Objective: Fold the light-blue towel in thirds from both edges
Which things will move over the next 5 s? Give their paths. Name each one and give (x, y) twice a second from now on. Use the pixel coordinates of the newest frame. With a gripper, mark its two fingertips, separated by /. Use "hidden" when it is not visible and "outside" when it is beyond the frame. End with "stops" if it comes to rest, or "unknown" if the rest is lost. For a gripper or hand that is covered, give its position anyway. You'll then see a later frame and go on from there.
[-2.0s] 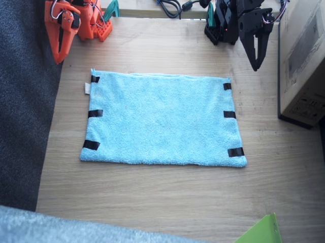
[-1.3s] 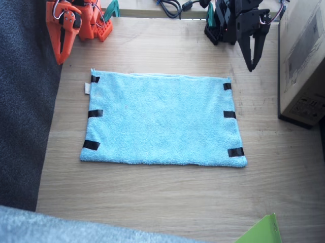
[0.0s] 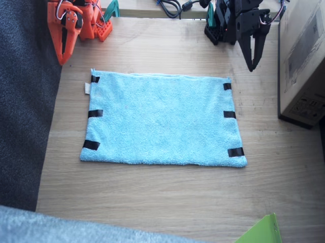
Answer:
left gripper: (60, 65)/(63, 64) (60, 66)/(63, 64) (70, 81)/(75, 79) (81, 96)/(88, 94) (85, 99)/(95, 96) (87, 99)/(98, 96) (89, 101)/(100, 98) (85, 103)/(98, 99) (86, 106)/(98, 101) stops
right gripper: (251, 72)/(254, 69) (262, 77)/(265, 75) (251, 88)/(254, 85) (241, 98)/(244, 96) (232, 99)/(242, 99) (229, 97)/(241, 98) (228, 97)/(241, 99) (227, 97)/(240, 99) (227, 97)/(240, 99) (226, 95)/(239, 97) (224, 98)/(236, 100)

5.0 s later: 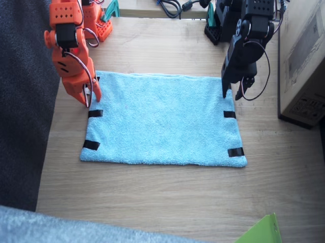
light-blue towel: (162, 120) (162, 120) (163, 120) (163, 120) (165, 118) (166, 118) (174, 118) (178, 118) (181, 118) stops
left gripper: (87, 106)/(98, 102) (87, 106)/(99, 102) (92, 104)/(99, 102) (92, 104)/(99, 102) (97, 93)/(103, 91) (104, 89)/(109, 86) (124, 89)/(128, 85) (137, 94)/(141, 89) (148, 93)/(153, 85) (144, 94)/(152, 83) (127, 99)/(138, 89)
right gripper: (224, 98)/(236, 100) (225, 97)/(235, 99) (225, 97)/(230, 96) (225, 97)/(230, 96) (225, 97)/(230, 96) (225, 97)/(230, 96) (225, 97)/(229, 96) (224, 97)/(229, 96) (224, 97)/(229, 95) (224, 96)/(229, 94) (224, 92)/(229, 91)

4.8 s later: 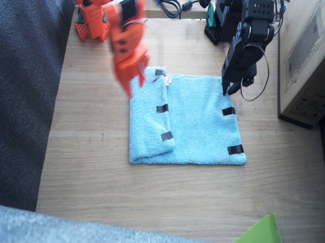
light-blue towel: (183, 118) (183, 118) (182, 118) (174, 118) (168, 117) (165, 117) stops
left gripper: (130, 98)/(141, 87) (121, 100)/(132, 91) (122, 103)/(133, 93) (121, 102)/(132, 93) (121, 101)/(132, 92) (120, 101)/(131, 92) (99, 93)/(105, 88) (75, 81)/(78, 78) (67, 76)/(70, 74) (68, 76)/(70, 74) (63, 74)/(66, 73)
right gripper: (224, 96)/(229, 94) (225, 87)/(230, 86) (213, 79)/(218, 79) (196, 79)/(200, 80) (177, 86)/(182, 89) (170, 82)/(178, 91) (221, 82)/(227, 87) (255, 87)/(258, 85) (245, 84)/(248, 82) (244, 80)/(247, 78) (248, 72)/(251, 70)

